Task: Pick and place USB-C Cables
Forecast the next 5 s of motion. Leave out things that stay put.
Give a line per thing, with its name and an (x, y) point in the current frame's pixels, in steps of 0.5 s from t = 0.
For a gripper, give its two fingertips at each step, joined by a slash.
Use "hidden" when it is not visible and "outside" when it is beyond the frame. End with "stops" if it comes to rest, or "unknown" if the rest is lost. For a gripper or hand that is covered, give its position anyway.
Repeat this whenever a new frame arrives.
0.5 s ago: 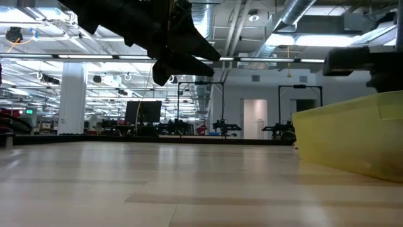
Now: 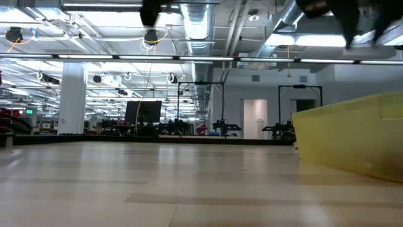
robot's left gripper: (199, 5)/outside outside (108, 0)/outside (98, 10)/outside (100, 29)/(90, 15) (91, 31)/(76, 16) (93, 36)/(79, 22) (92, 45)/(79, 31) stops
robot's right gripper: (389, 58)/(359, 61) outside outside (344, 5)/(337, 13) (327, 31)/(323, 36) (317, 53)/(315, 56) (314, 57)/(313, 61) (314, 60)/(313, 63) stops

